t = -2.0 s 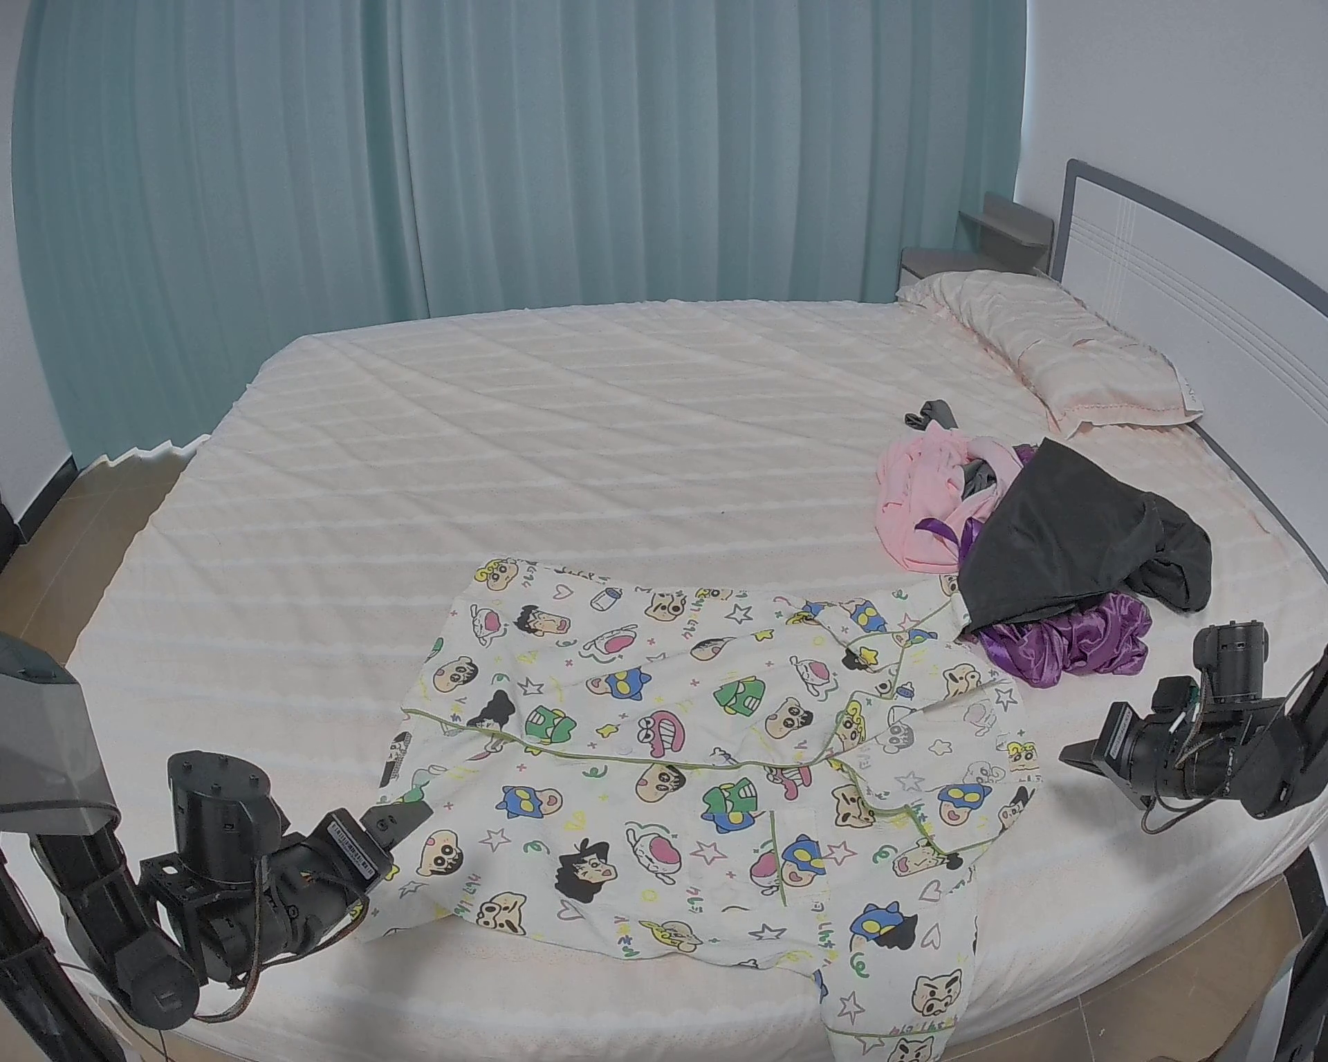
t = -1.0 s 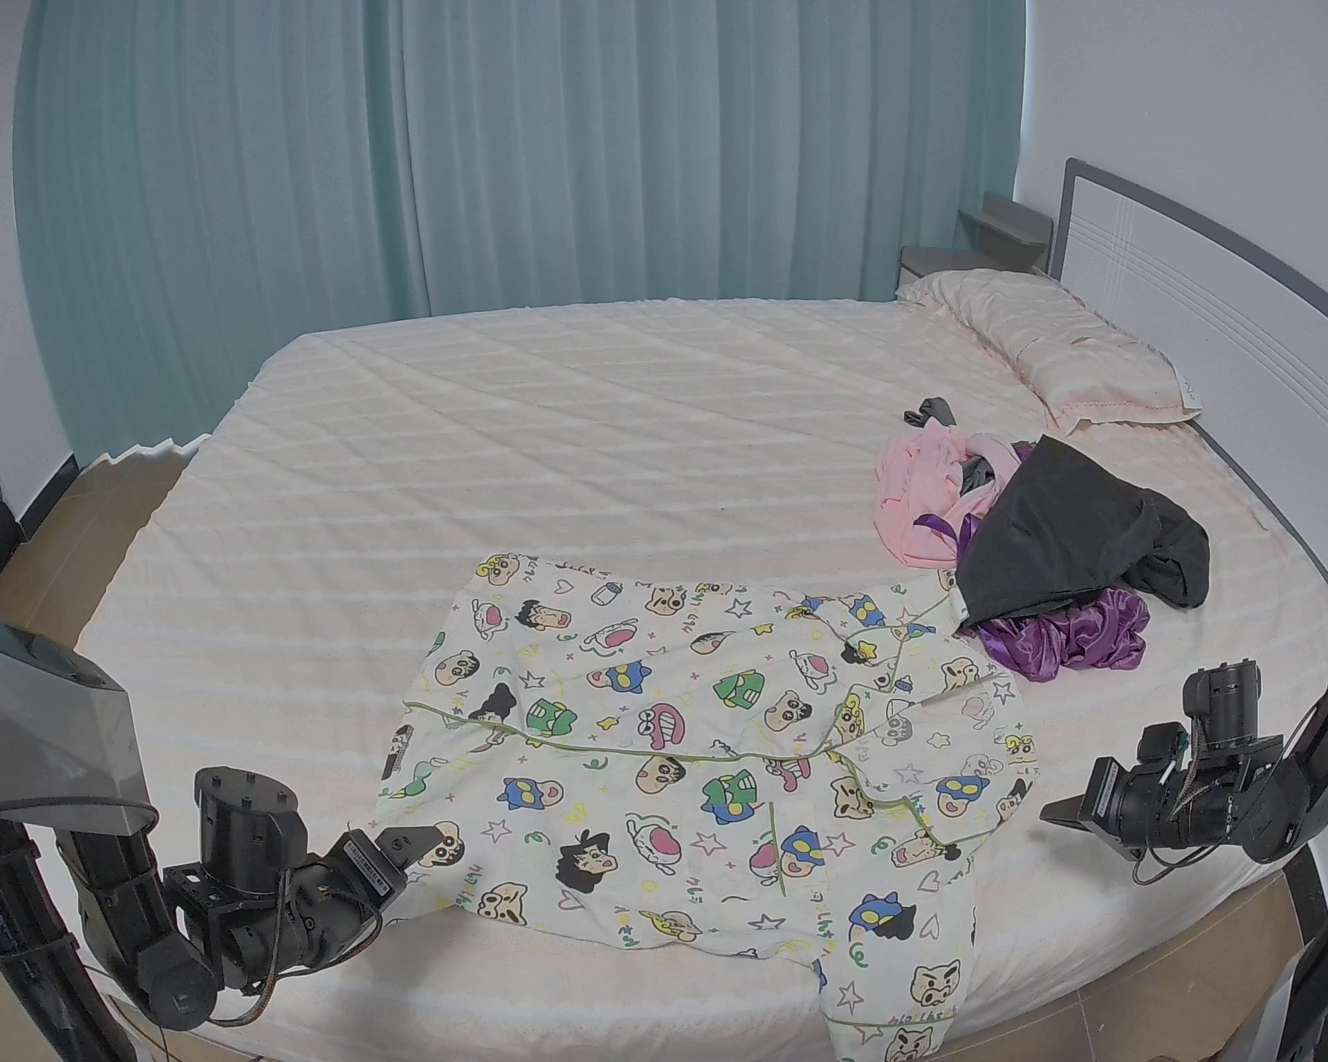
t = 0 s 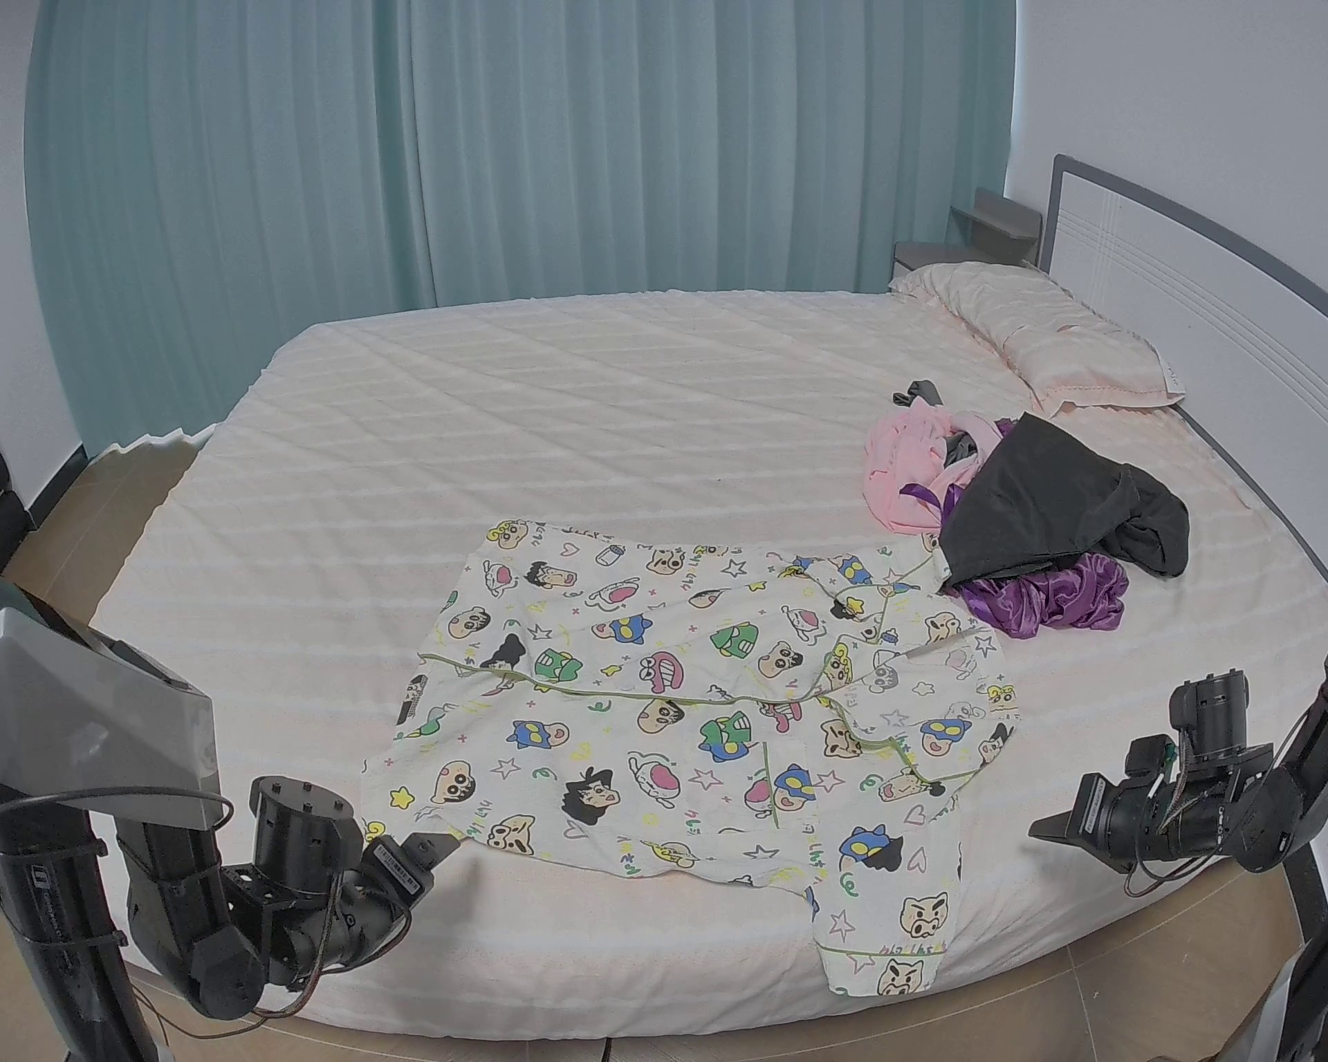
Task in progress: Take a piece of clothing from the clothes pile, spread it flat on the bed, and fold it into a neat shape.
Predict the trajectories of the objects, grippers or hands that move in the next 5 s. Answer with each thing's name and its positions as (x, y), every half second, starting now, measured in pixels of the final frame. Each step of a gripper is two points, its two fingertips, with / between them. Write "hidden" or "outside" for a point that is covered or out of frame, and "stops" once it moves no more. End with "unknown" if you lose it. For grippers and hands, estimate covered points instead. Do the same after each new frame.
robot's left gripper: (392, 910)/(451, 845) (397, 861)/(447, 788) (407, 824)/(413, 814) (388, 809)/(390, 806) (390, 811)/(393, 807) (390, 812)/(393, 808) (397, 818)/(400, 814) stops
robot's right gripper: (1033, 827)/(1036, 829) (1016, 853)/(1019, 855) (990, 877)/(993, 878) (956, 851)/(960, 852) (909, 836)/(975, 849) (929, 818)/(937, 820) (960, 744)/(963, 745) (942, 740)/(997, 764) (975, 786)/(1023, 809) (935, 874)/(990, 879) (936, 883)/(981, 888)

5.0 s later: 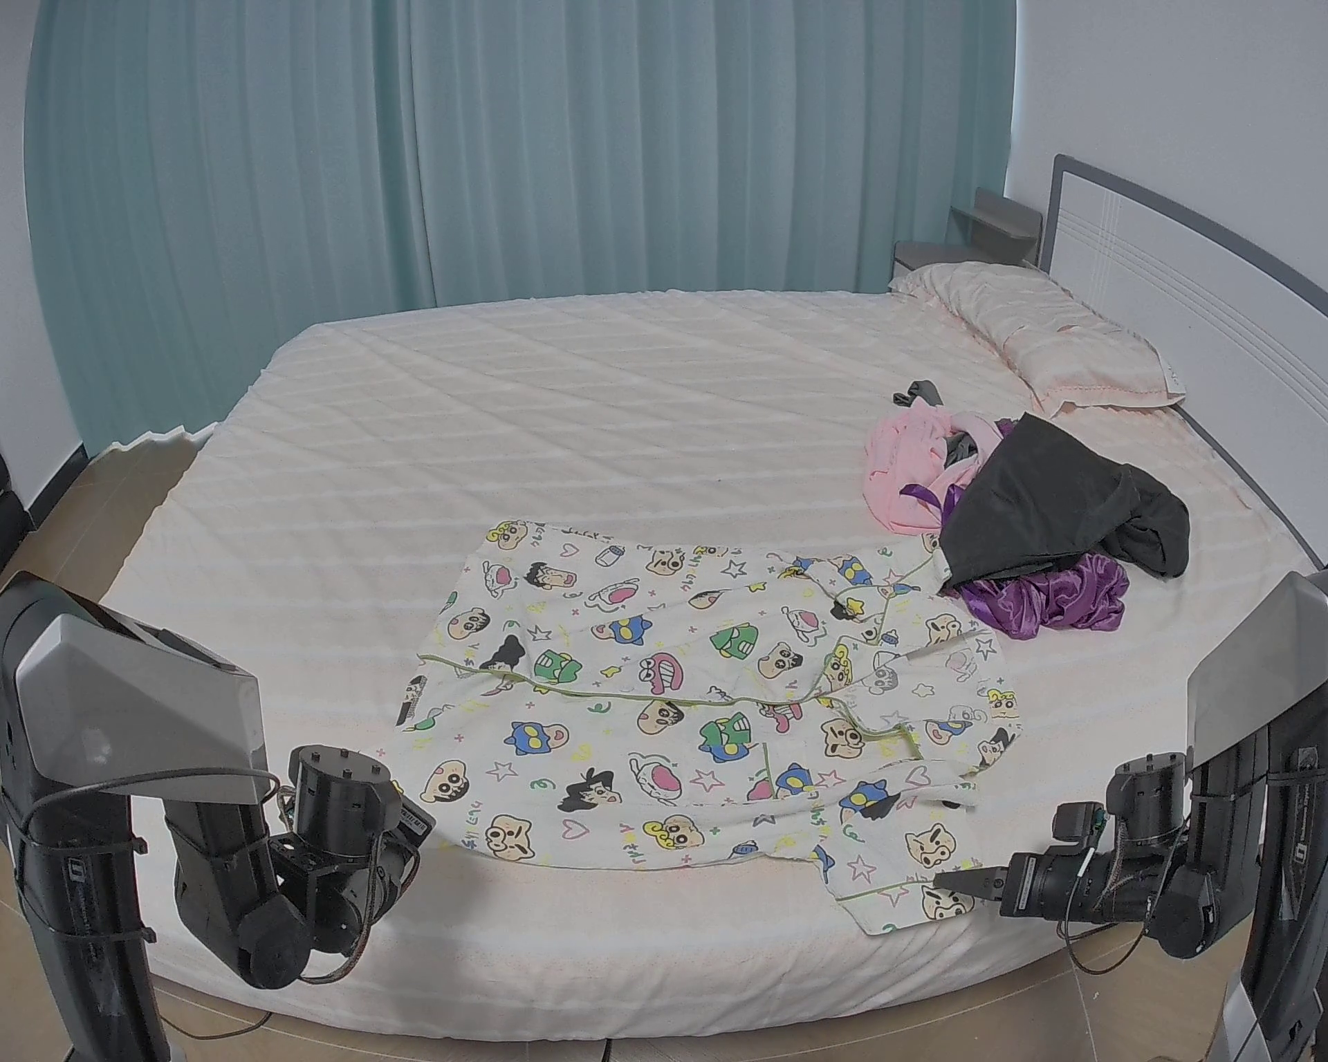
white cartoon-print pajama shirt: (693, 714) (693, 714) (693, 718) (691, 726) (693, 732) (701, 747) (710, 761) stops
robot's left gripper: (400, 819)/(403, 816) (399, 821)/(402, 818) (395, 829)/(398, 826) (382, 850)/(385, 847) (387, 868)/(390, 866) (401, 896)/(405, 894) (425, 939)/(429, 937) (363, 936)/(455, 903) (323, 838)/(394, 788) (320, 815)/(382, 757) (331, 823)/(392, 763)
robot's right gripper: (936, 883)/(981, 888) (967, 881)/(969, 881) (985, 871)/(988, 871) (992, 885)/(995, 885) (1005, 910)/(1008, 910) (1026, 932)/(1029, 932) (1046, 949)/(1049, 949) (1018, 938)/(1087, 934) (1036, 861)/(1088, 893) stops

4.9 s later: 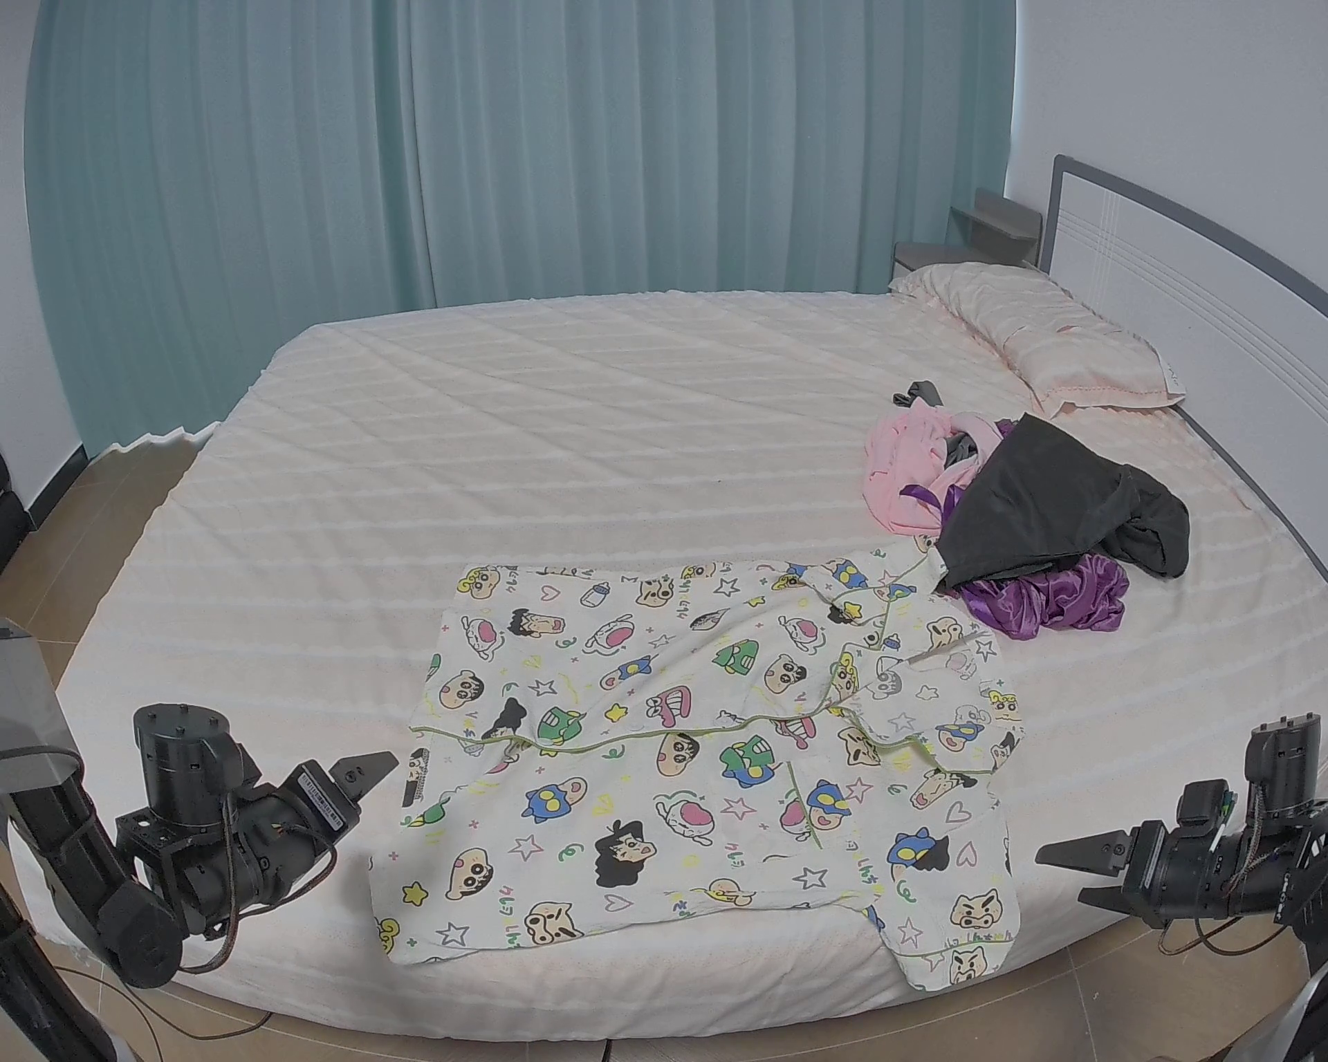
white cartoon-print pajama shirt: (703, 763) (705, 777) (706, 791) (708, 805) stops
robot's left gripper: (330, 823)/(391, 762) (329, 819)/(389, 755) (336, 829)/(397, 768) (329, 850)/(409, 845) (365, 907)/(444, 915) (400, 904)/(404, 905) (473, 932)/(479, 934) (532, 997)/(538, 999) (503, 988)/(605, 1032) (474, 950)/(585, 959) (436, 951)/(519, 905)

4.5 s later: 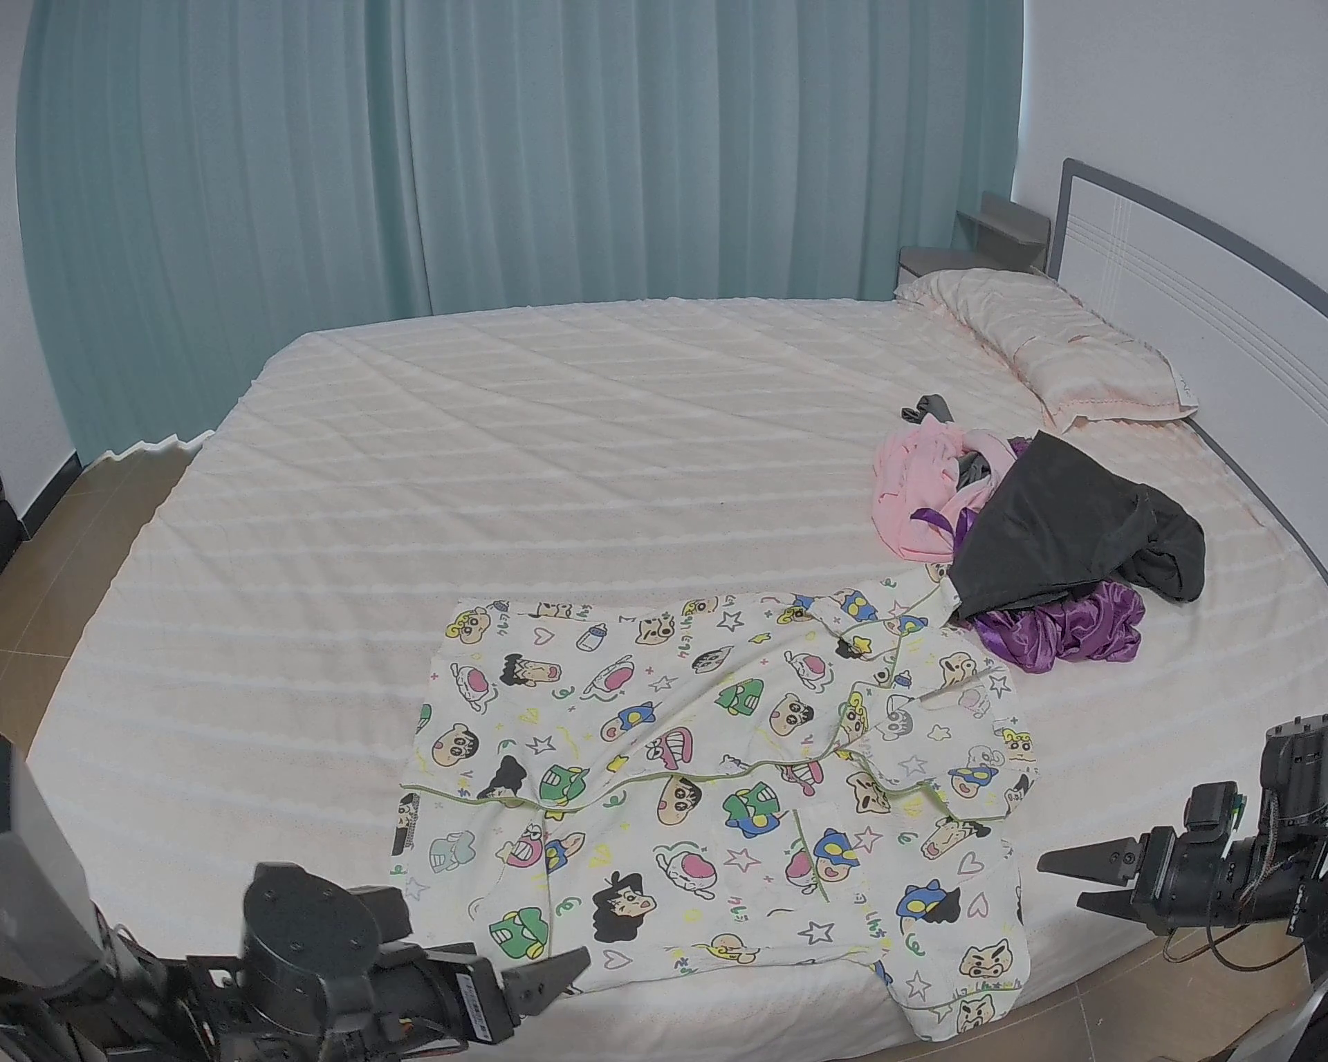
robot's left gripper: (474, 950)/(585, 959) (436, 951)/(519, 905) (435, 960)/(513, 906) (454, 957)/(527, 896) (477, 949)/(551, 889) (505, 926)/(511, 921) (428, 829)/(431, 827) (402, 786)/(405, 783) (377, 815)/(424, 783) (340, 781)/(407, 727) (408, 732)/(475, 684)

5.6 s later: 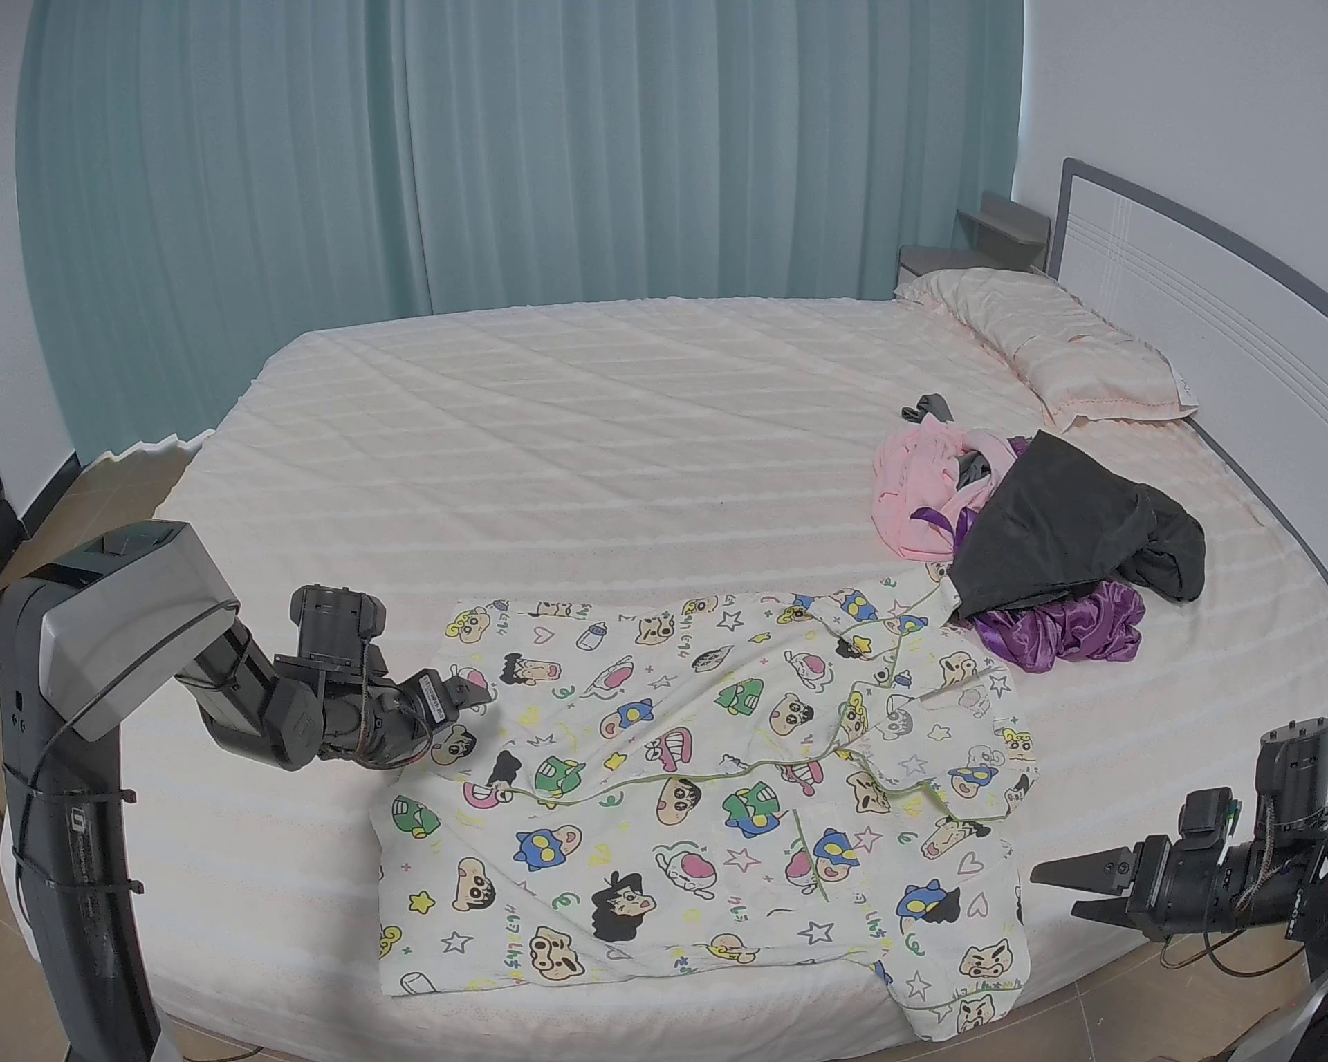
white cartoon-print pajama shirt: (710, 801) (710, 801) (708, 804) (708, 805) (708, 805) (708, 805) (692, 809) (676, 821) (676, 859) (676, 871) (676, 875)
robot's left gripper: (414, 739)/(482, 699) (412, 743)/(463, 714) (414, 742)/(417, 740) (397, 750)/(418, 739) (348, 757)/(416, 701) (322, 780)/(377, 701) (347, 787)/(401, 705) (351, 790)/(399, 700) (353, 794)/(401, 705) stops
robot's right gripper: (1036, 873)/(1075, 907) (1032, 878)/(1073, 911) (1032, 878)/(1072, 911) (1032, 877)/(1072, 911) (1043, 765)/(1070, 834) (981, 581)/(1018, 671) (914, 583)/(956, 666) (869, 568)/(914, 648) (828, 562)/(876, 638) (813, 621)/(868, 689) (810, 644)/(866, 708)

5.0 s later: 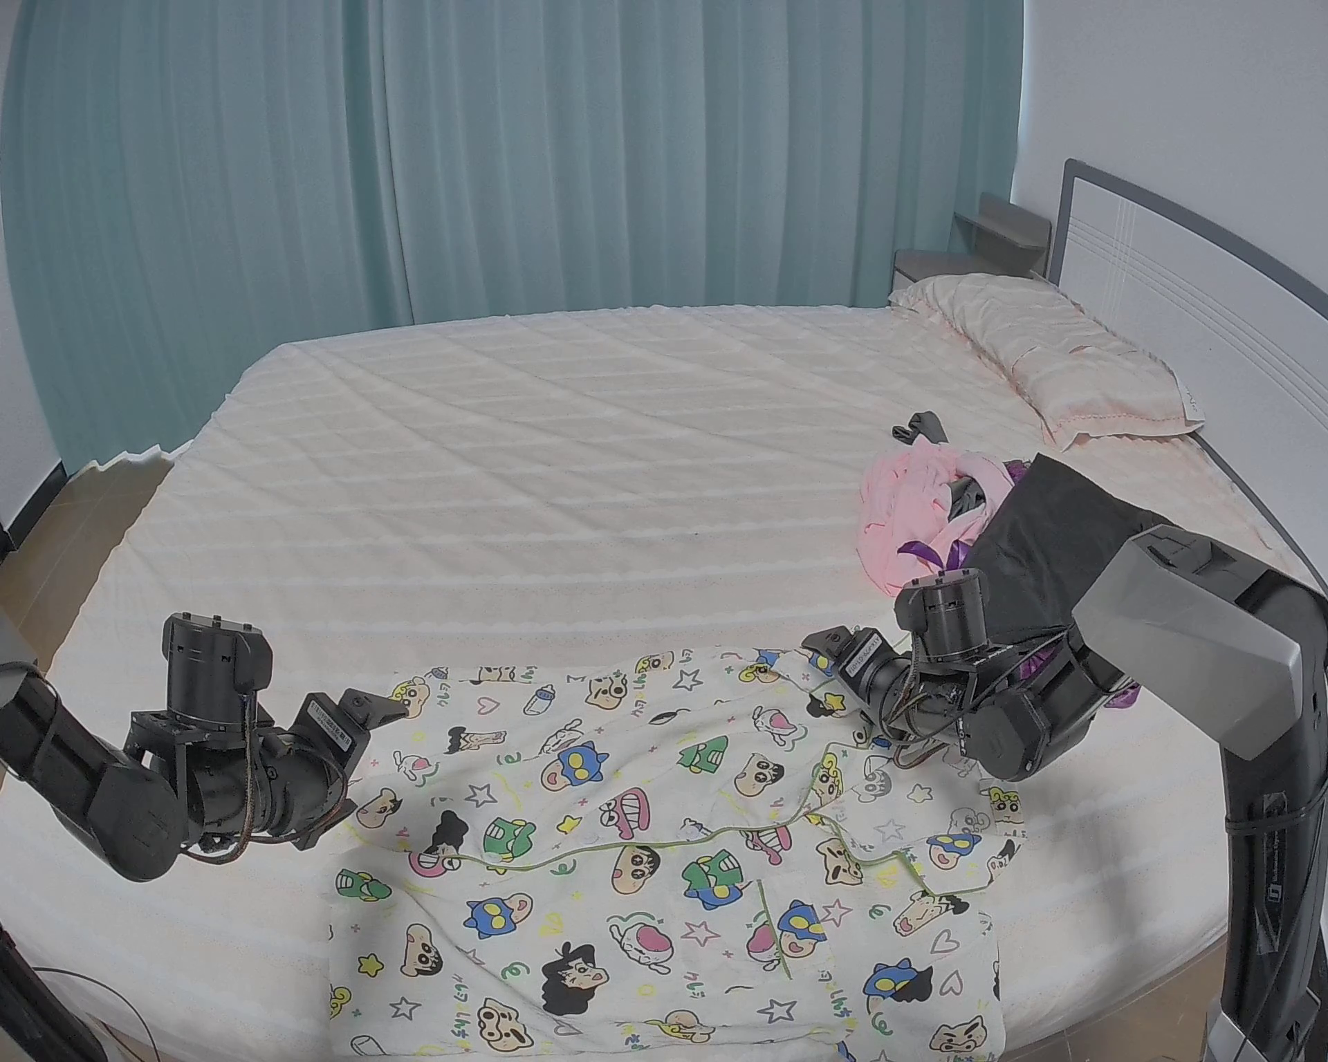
robot's left gripper: (354, 802)/(403, 714) (356, 807)/(406, 720) (357, 809)/(406, 722) (358, 812)/(408, 726) (347, 768)/(396, 682) (350, 691)/(406, 621) (369, 679)/(431, 629) (385, 686)/(446, 643) (416, 675)/(419, 673) (391, 643)/(394, 641) (371, 627)/(373, 625)
robot's right gripper: (810, 644)/(866, 708) (802, 609)/(857, 673) (788, 467)/(850, 519) (798, 534)/(865, 576) (827, 565)/(896, 606) (858, 605)/(932, 647) (905, 649)/(976, 690) (912, 668)/(982, 708) stops

